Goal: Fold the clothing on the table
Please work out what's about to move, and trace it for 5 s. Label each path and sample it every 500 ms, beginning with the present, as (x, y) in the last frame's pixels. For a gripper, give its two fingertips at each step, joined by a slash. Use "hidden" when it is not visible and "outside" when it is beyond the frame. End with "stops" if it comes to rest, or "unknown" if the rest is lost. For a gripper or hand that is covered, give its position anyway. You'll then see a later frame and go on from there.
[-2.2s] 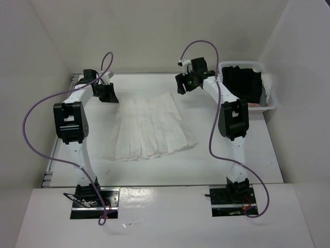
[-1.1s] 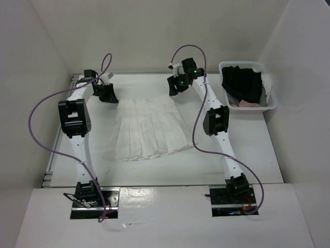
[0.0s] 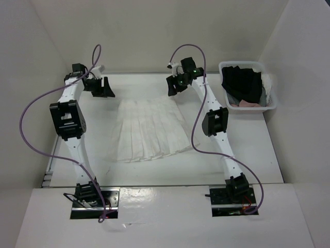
robot's left gripper: (108, 96)/(115, 96) (111, 98)/(117, 97) (118, 103)/(125, 103) (118, 104)/(124, 103) (118, 103)/(124, 103) (118, 103)/(124, 103) (120, 103)/(121, 103) (121, 103)/(121, 103) (121, 101)/(121, 101) (120, 97)/(120, 97) (120, 108)/(120, 108)
robot's right gripper: (168, 96)/(174, 92) (168, 95)/(174, 92) (169, 98)/(175, 95) (170, 97)/(176, 94) (170, 98)/(175, 95) (164, 99)/(169, 96) (166, 98)/(168, 97) (172, 95)/(172, 95) (172, 94)/(172, 94) (172, 84)/(172, 84) (175, 91)/(175, 91)

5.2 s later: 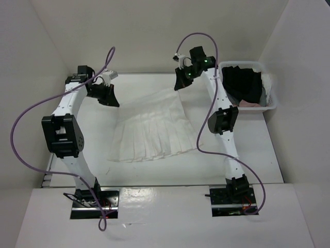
white pleated skirt: (153, 129) (158, 123) (157, 134) (162, 137) (167, 134) (164, 119) (159, 105) (159, 98) (165, 101) (167, 109) (167, 121)
robot's left gripper: (119, 106)/(119, 106) (118, 106)/(118, 106) (119, 115)/(119, 115) (126, 123)/(126, 123) (130, 127)/(130, 127) (127, 100)/(127, 100) (124, 74)/(124, 74) (128, 71)/(128, 71) (128, 77)/(128, 77) (133, 104)/(133, 104) (129, 108)/(129, 108)
robot's right gripper: (175, 89)/(175, 89) (178, 86)/(178, 86) (181, 108)/(181, 108) (186, 109)/(186, 109) (186, 97)/(186, 97) (179, 74)/(179, 74) (183, 73)/(183, 73) (188, 70)/(188, 70) (191, 66)/(191, 66) (187, 75)/(187, 75) (185, 96)/(185, 96)

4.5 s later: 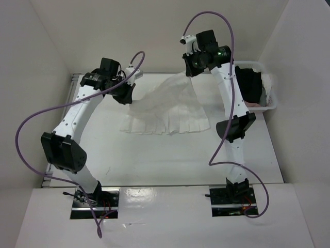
white pleated skirt: (168, 110) (167, 122) (167, 128) (167, 127) (170, 127) stops
robot's left gripper: (132, 102)/(132, 102) (129, 108)/(129, 108) (131, 119)/(131, 119) (133, 123)/(133, 123) (130, 128)/(131, 129) (126, 129)/(128, 131) (121, 123)/(131, 131) stops
robot's right gripper: (187, 75)/(187, 75) (186, 98)/(186, 98) (193, 109)/(193, 109) (194, 111)/(194, 111) (193, 122)/(193, 122) (189, 137)/(191, 132) (188, 140)/(196, 125) (199, 126)/(210, 119) (209, 128)/(218, 125) (209, 130)/(217, 127) (206, 132)/(215, 130)

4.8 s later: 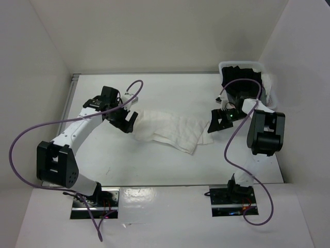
white pleated skirt: (171, 129) (169, 130) (167, 131) (165, 131) (176, 127) (185, 123) (185, 123) (185, 124) (184, 124) (182, 124) (174, 121)
robot's left gripper: (120, 122)/(132, 131) (119, 123)/(131, 131) (119, 123)/(132, 131) (118, 123)/(131, 131) (118, 123)/(131, 130) (118, 122)/(131, 130) (118, 122)/(131, 130) (131, 122)/(144, 127) (139, 116)/(153, 121) (144, 119)/(158, 124) (135, 115)/(150, 118)
robot's right gripper: (208, 132)/(216, 130) (204, 131)/(212, 129) (198, 132)/(201, 130) (199, 132)/(199, 132) (216, 123)/(216, 123) (218, 109)/(220, 109) (205, 119)/(215, 115) (197, 116)/(209, 111) stops

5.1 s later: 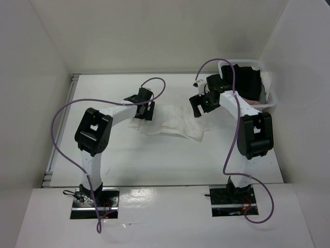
white pleated skirt: (171, 121) (166, 121) (167, 121) (167, 121) (167, 121) (167, 121) (167, 121) (167, 119) (165, 114) (156, 116) (146, 117)
robot's left gripper: (132, 116)/(147, 118) (123, 117)/(139, 119) (117, 100)/(135, 102) (113, 113)/(130, 118) (112, 112)/(130, 117) (112, 112)/(130, 117) (111, 114)/(128, 119) (107, 112)/(125, 117) (105, 111)/(123, 116) (104, 114)/(121, 118) (99, 113)/(117, 117)
robot's right gripper: (195, 116)/(208, 110) (195, 116)/(207, 110) (199, 106)/(213, 103) (198, 118)/(211, 117) (199, 117)/(213, 116) (198, 117)/(212, 116) (199, 118)/(199, 118) (199, 115)/(199, 115) (189, 97)/(189, 97) (174, 95)/(174, 95) (156, 96)/(156, 96)

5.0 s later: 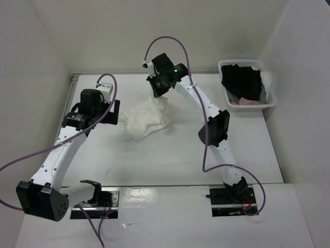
white pleated skirt: (146, 117) (144, 117) (141, 117) (141, 116) (145, 114) (145, 116) (144, 118) (139, 120) (130, 126) (122, 134) (122, 135)
robot's left gripper: (99, 113)/(117, 116) (91, 113)/(110, 115) (100, 120)/(117, 122) (109, 111)/(125, 114) (123, 109)/(136, 111) (127, 108)/(140, 108) (130, 105)/(143, 105) (110, 99)/(123, 95) (78, 93)/(95, 90) (78, 105)/(96, 103) (76, 106)/(95, 104)
robot's right gripper: (156, 96)/(156, 96) (144, 99)/(144, 99) (152, 95)/(152, 95) (153, 95)/(153, 95) (156, 92)/(156, 92) (154, 94)/(154, 94) (148, 99)/(148, 99) (146, 98)/(146, 98) (133, 114)/(133, 114) (122, 135)/(122, 135) (124, 126)/(124, 126)

